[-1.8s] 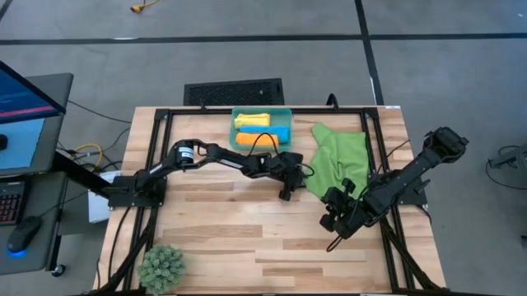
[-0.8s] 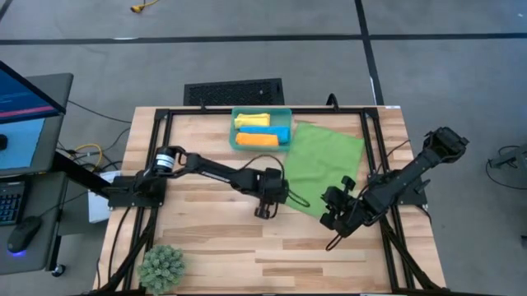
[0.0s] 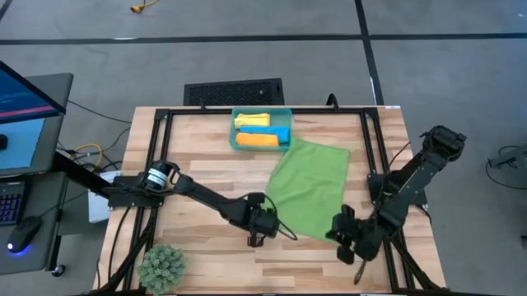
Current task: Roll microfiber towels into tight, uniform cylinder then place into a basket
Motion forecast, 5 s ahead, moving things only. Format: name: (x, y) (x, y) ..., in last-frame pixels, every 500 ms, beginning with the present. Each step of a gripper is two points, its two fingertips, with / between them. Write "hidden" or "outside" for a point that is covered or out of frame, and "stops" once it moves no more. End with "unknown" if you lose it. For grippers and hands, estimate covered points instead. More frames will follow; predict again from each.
green microfiber towel: (308, 190) (296, 203) (294, 208) (294, 209) (294, 207) (293, 206) (293, 201) (291, 191) (287, 185) (283, 173) (285, 145)
robot's left gripper: (261, 222)/(261, 222) (255, 240)/(255, 240) (263, 254)/(263, 254) (262, 250)/(262, 250) (262, 250)/(262, 250) (258, 245)/(258, 245) (253, 235)/(253, 235) (251, 206)/(251, 206) (249, 182)/(249, 182) (240, 151)/(240, 151) (244, 111)/(244, 111)
robot's right gripper: (325, 237)/(326, 234) (334, 258)/(334, 255) (327, 256)/(326, 253) (335, 262)/(331, 252) (330, 259)/(328, 247) (327, 253)/(327, 253) (327, 241)/(327, 240) (325, 212)/(325, 211) (320, 197)/(320, 197) (328, 165)/(328, 164) (335, 129)/(335, 129)

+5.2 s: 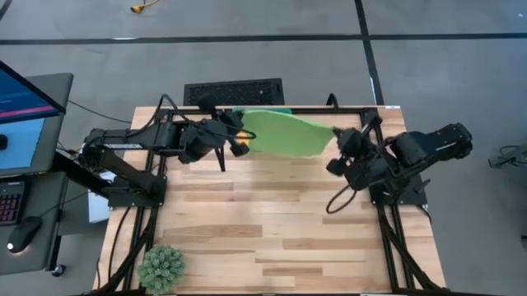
green microfiber towel: (286, 133) (280, 185) (272, 222) (272, 221) (272, 218) (272, 218) (272, 217) (272, 217) (272, 218) stops
robot's left gripper: (244, 110)/(244, 110) (234, 184)/(234, 184) (233, 224)/(233, 224) (227, 211)/(227, 211) (228, 206)/(228, 206) (233, 226)/(233, 226) (230, 223)/(230, 223) (232, 207)/(232, 207) (231, 222)/(231, 222) (225, 244)/(225, 244) (228, 216)/(228, 216)
robot's right gripper: (333, 129)/(333, 129) (319, 205)/(320, 205) (317, 237)/(317, 237) (306, 216)/(306, 216) (308, 210)/(308, 210) (317, 228)/(317, 228) (311, 228)/(311, 228) (312, 212)/(312, 212) (314, 226)/(314, 226) (312, 240)/(312, 240) (309, 221)/(309, 221)

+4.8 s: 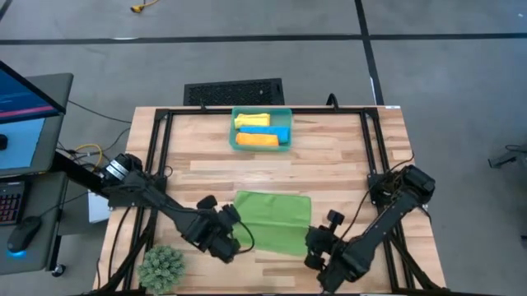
robot's left gripper: (228, 224)/(228, 224) (232, 208)/(232, 208) (235, 198)/(235, 198) (236, 198)/(236, 198) (238, 195)/(241, 203) (236, 206)/(238, 215) (241, 230)/(244, 239) (246, 223)/(249, 231) (248, 220)/(250, 228) stops
robot's right gripper: (310, 229)/(310, 229) (308, 215)/(308, 215) (308, 206)/(308, 206) (305, 209)/(308, 206) (305, 209)/(309, 203) (312, 216)/(316, 210) (305, 232)/(307, 225) (302, 215)/(305, 209) (307, 204)/(309, 198) (303, 196)/(304, 189) (292, 209)/(293, 203)

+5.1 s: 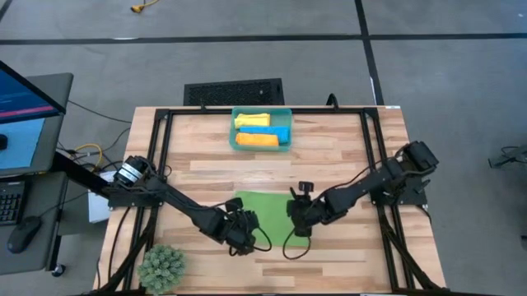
green microfiber towel: (270, 219) (272, 216) (275, 210) (279, 200) (279, 200) (279, 200) (277, 200) (277, 202) stops
robot's left gripper: (251, 220)/(253, 229) (244, 222)/(246, 230) (248, 205)/(250, 213) (250, 179)/(252, 186) (254, 187)/(256, 194) (265, 202)/(267, 210) (249, 190)/(253, 198) (249, 181)/(252, 188) (260, 181)/(262, 189) (259, 192)/(261, 199) (269, 219)/(270, 227)
robot's right gripper: (290, 210)/(290, 203) (295, 208)/(296, 202) (300, 220)/(302, 214) (294, 229)/(296, 223) (296, 225)/(297, 220) (310, 212)/(312, 206) (307, 205)/(310, 200) (299, 220)/(302, 215) (297, 230)/(299, 224) (306, 230)/(307, 223) (313, 238)/(314, 231)

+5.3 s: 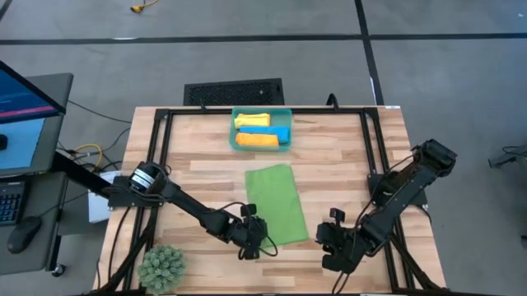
robot's left gripper: (265, 227)/(265, 236) (257, 234)/(256, 243) (255, 233)/(254, 242) (259, 242)/(258, 252) (252, 256)/(252, 267) (247, 250)/(247, 260) (249, 247)/(249, 256) (252, 244)/(251, 254) (256, 262)/(255, 272) (261, 274)/(258, 286) (254, 253)/(253, 264)
robot's right gripper: (315, 242)/(316, 235) (310, 236)/(312, 229) (307, 231)/(309, 224) (303, 246)/(303, 238) (309, 270)/(307, 262) (300, 264)/(298, 256) (290, 253)/(289, 245) (287, 252)/(285, 241) (298, 276)/(295, 264) (306, 294)/(302, 283) (304, 282)/(300, 270)

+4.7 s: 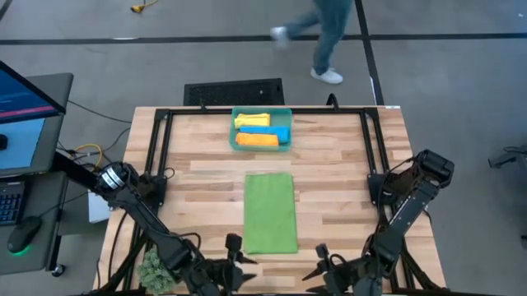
green microfiber towel: (270, 213) (270, 213) (270, 213) (270, 213) (270, 213) (270, 213) (270, 213) (270, 213) (269, 212) (273, 221) (276, 241)
robot's left gripper: (259, 266)/(257, 277) (253, 251)/(253, 261) (253, 254)/(250, 264) (253, 252)/(251, 261) (253, 251)/(251, 259) (250, 247)/(249, 256) (249, 245)/(249, 254) (249, 245)/(249, 254) (251, 244)/(251, 250) (253, 256)/(253, 256) (258, 278)/(258, 279)
robot's right gripper: (306, 292)/(302, 281) (302, 276)/(299, 264) (299, 265)/(296, 254) (291, 262)/(288, 252) (291, 261)/(289, 251) (292, 260)/(291, 249) (292, 254)/(291, 244) (292, 252)/(291, 243) (291, 241)/(291, 241) (293, 255)/(293, 254) (296, 283)/(295, 282)

